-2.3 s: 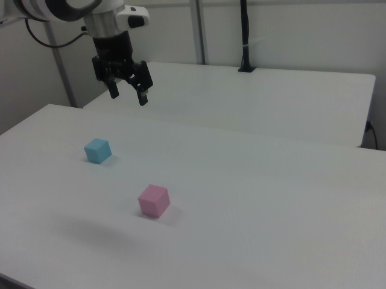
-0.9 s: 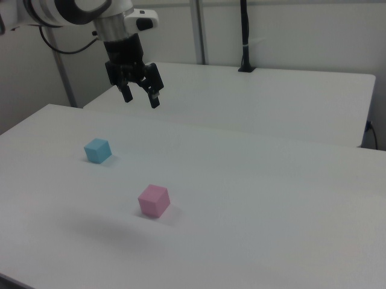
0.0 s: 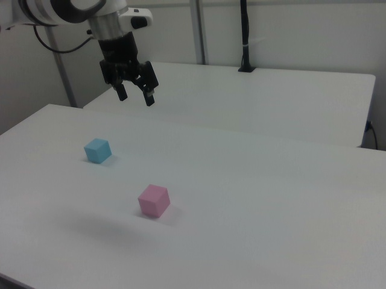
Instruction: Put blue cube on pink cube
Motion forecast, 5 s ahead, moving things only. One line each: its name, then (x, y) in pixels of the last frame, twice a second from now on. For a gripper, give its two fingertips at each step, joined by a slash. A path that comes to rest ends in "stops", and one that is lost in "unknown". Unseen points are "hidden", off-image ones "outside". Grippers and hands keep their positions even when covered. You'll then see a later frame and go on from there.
gripper: (151, 104)/(126, 100) (149, 105)/(125, 100) (143, 105)/(118, 101) (143, 108)/(118, 105) (128, 121)/(102, 117) (116, 129)/(93, 124) (112, 136)/(93, 131) (105, 140)/(87, 135) (101, 144)/(85, 139) (110, 145)/(95, 140) (105, 146)/(89, 142)

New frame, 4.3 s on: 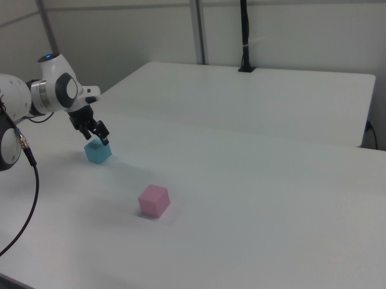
blue cube: (98, 151) (98, 151) (98, 151) (98, 151) (99, 151) (102, 142) (106, 135) (118, 148) (129, 160) (139, 170) (143, 173)
gripper: (107, 144)/(91, 139) (108, 145)/(92, 140) (107, 149)/(91, 145) (104, 153)/(95, 150) (105, 152)/(96, 150) (107, 138)/(96, 137) (114, 135)/(101, 134) (127, 140)/(113, 139) (139, 159)/(125, 157) (149, 173)/(134, 172) (155, 176)/(140, 175)

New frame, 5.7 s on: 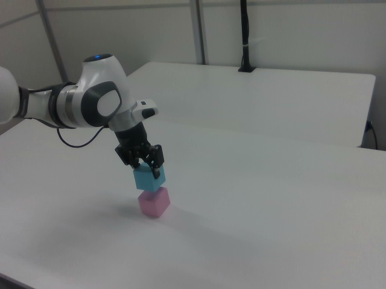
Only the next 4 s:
blue cube: (150, 177) (149, 179) (148, 180) (147, 181) (147, 181) (147, 183) stops
gripper: (158, 177)/(143, 176) (158, 176)/(143, 175) (157, 180)/(142, 179) (156, 181)/(141, 180) (159, 179)/(137, 178) (158, 174)/(134, 172) (147, 122)/(122, 117) (140, 102)/(117, 95) (151, 104)/(125, 98)

